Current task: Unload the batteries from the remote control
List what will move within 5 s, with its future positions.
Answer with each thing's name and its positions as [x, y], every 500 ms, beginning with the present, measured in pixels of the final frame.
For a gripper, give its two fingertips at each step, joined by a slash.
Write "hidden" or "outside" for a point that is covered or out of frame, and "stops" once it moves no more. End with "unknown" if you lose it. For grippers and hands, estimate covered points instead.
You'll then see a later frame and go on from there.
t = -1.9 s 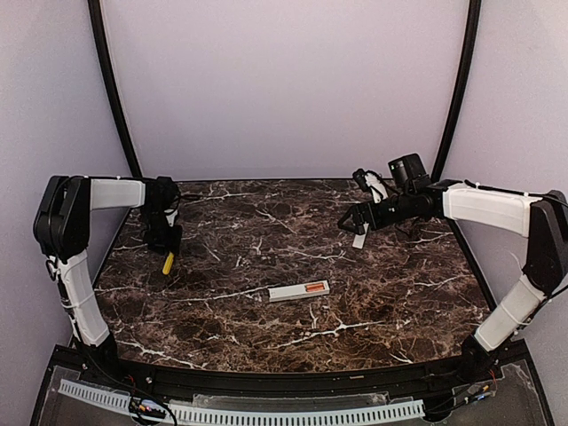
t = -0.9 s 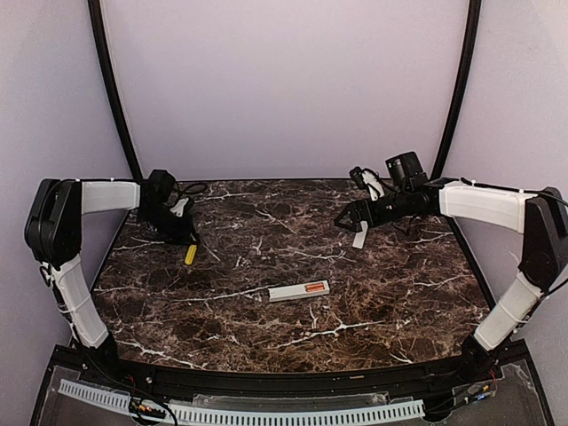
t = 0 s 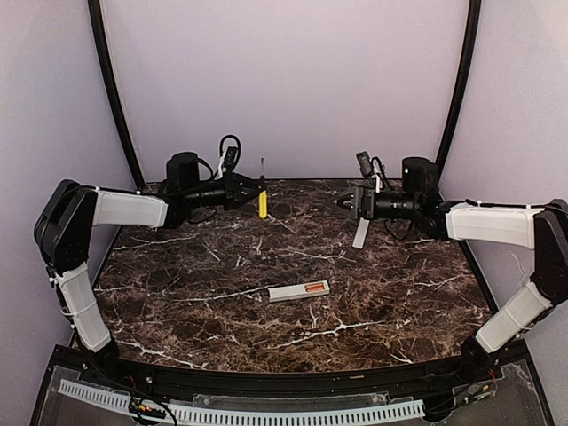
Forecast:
yellow-handled screwdriver: [263, 191] [291, 185] [299, 184] [300, 185] [308, 195] [325, 210] [329, 228] [321, 236] [313, 244] [311, 247] [311, 249]
robot's left gripper: [264, 190]/[265, 189] [292, 183]/[292, 181] [302, 184]/[302, 181] [301, 180]/[301, 177] [301, 198]/[300, 189] [310, 214]/[304, 206] [303, 215]/[297, 209] [298, 224]/[298, 226] [302, 235]/[300, 237] [302, 241]/[300, 242] [303, 242]/[302, 242]
robot's right gripper: [326, 202]/[337, 203] [311, 201]/[312, 208] [305, 197]/[304, 201] [301, 201]/[301, 202] [307, 205]/[308, 206] [332, 229]/[334, 229] [342, 247]/[343, 247] [335, 254]/[336, 254] [326, 264]/[326, 263] stops

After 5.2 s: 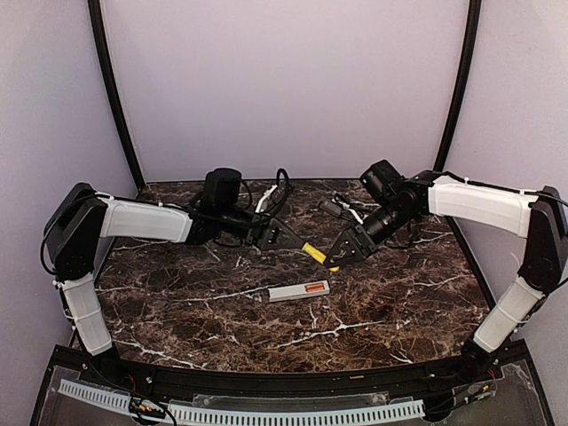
yellow-handled screwdriver: [311, 250] [310, 242] [311, 220] [314, 199] [316, 191] [317, 189] [317, 187] [321, 191] [325, 195] [333, 200] [342, 204]
robot's left gripper: [302, 245]/[302, 246] [299, 243]/[299, 243] [299, 217]/[299, 217] [302, 194]/[302, 194] [305, 189]/[305, 189] [305, 189]/[305, 188] [305, 187]/[305, 186] [305, 195]/[306, 193] [270, 185]/[286, 195] [253, 206]/[274, 224] [260, 231]/[272, 257]
robot's right gripper: [325, 265]/[326, 263] [324, 239]/[335, 231] [336, 199]/[348, 199] [336, 185]/[342, 188] [323, 191]/[325, 193] [320, 190]/[321, 191] [318, 189]/[318, 189] [319, 195]/[319, 195] [329, 196]/[331, 195] [337, 201]/[339, 201] [346, 204]/[349, 204]

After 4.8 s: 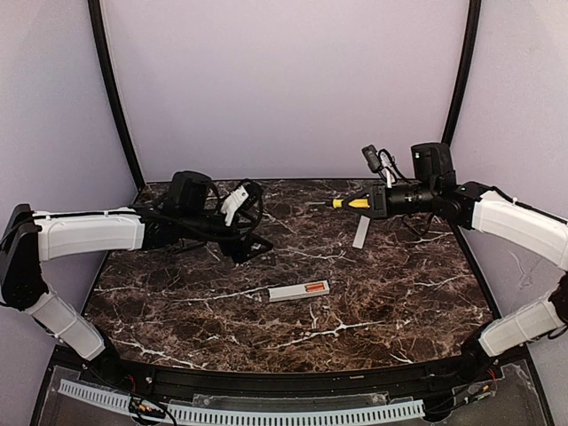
yellow-handled screwdriver: [340, 203] [346, 204] [347, 208] [347, 208] [345, 208] [346, 209] [350, 214] [353, 232] [348, 254] [343, 264] [341, 266]
robot's left gripper: [257, 223]/[271, 247] [268, 250]/[276, 277] [268, 267]/[275, 293] [273, 274]/[279, 299] [280, 285]/[284, 306] [282, 287]/[285, 303] [286, 289]/[288, 298] [287, 279]/[289, 290] [282, 282]/[284, 293] stops
robot's right gripper: [344, 204]/[346, 203] [350, 204]/[353, 204] [353, 209]/[356, 208] [352, 209]/[355, 209] [350, 208]/[353, 208] [350, 209]/[353, 208] [353, 213]/[357, 213] [359, 230]/[363, 230] [351, 253]/[355, 252] [346, 262]/[351, 261] [344, 265]/[348, 264]

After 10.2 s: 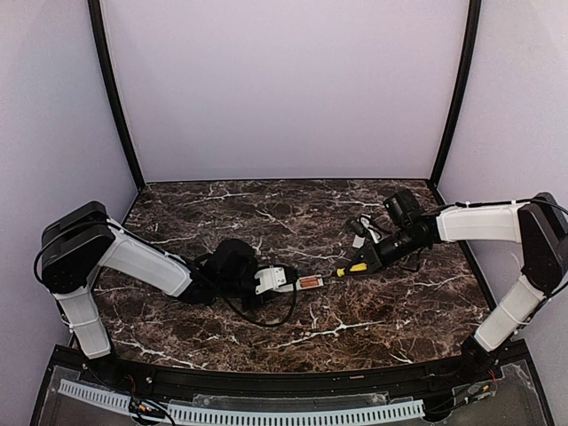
yellow-handled screwdriver: [342, 272] [331, 280] [331, 278] [340, 264] [345, 256] [343, 258] [340, 259] [338, 260] [335, 261] stops
white remote control: [294, 285] [299, 287] [302, 288] [301, 285] [303, 282] [302, 278] [301, 275] [301, 273] stops
orange battery: [308, 280] [303, 304] [307, 331] stops
robot's left gripper: [278, 283]/[280, 294] [284, 286]/[285, 297] [284, 285]/[286, 297] [283, 283]/[285, 294] [287, 277]/[287, 289] [285, 270]/[284, 281] [284, 265]/[282, 276] stops
robot's right gripper: [344, 273]/[347, 272] [334, 281]/[335, 281] [335, 280]/[336, 280] [345, 264]/[348, 263] [349, 254]/[352, 252] [348, 259]/[350, 255] [345, 260]/[346, 256] [343, 260]/[344, 255] [340, 260]/[342, 255] stops

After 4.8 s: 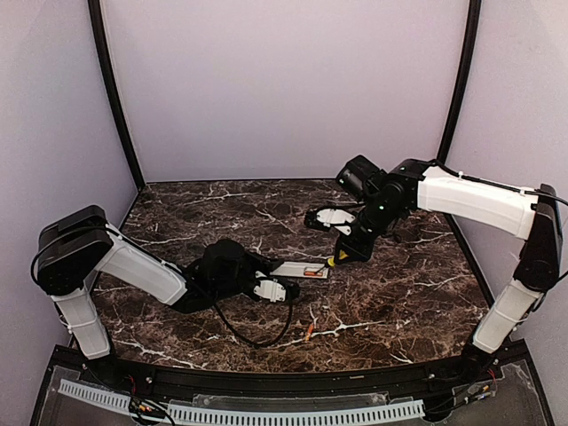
yellow-handled screwdriver: [332, 261] [333, 259] [331, 261] [329, 266] [325, 272] stops
white remote control: [299, 270] [299, 271] [300, 272] [299, 276] [297, 281] [296, 284] [296, 284] [296, 284] [295, 283] stops
orange battery: [313, 273] [313, 274] [314, 275] [312, 280] [310, 286] [309, 289] [309, 289] [309, 289] [300, 302] [276, 322] [255, 332]
robot's left gripper: [282, 261]/[281, 272] [282, 263]/[281, 274] [282, 263]/[281, 274] [281, 265]/[280, 276] [281, 271]/[279, 282] [280, 274]/[278, 285] [280, 274]/[278, 285] [280, 273]/[277, 284] stops
robot's right gripper: [336, 262]/[338, 257] [337, 260]/[339, 255] [335, 262]/[337, 257] [333, 266]/[335, 260] [330, 273]/[331, 268] [326, 278]/[327, 272] [324, 278]/[325, 272] [324, 277]/[326, 271] [323, 279]/[325, 274] [324, 278]/[326, 273] [326, 275]/[328, 270]

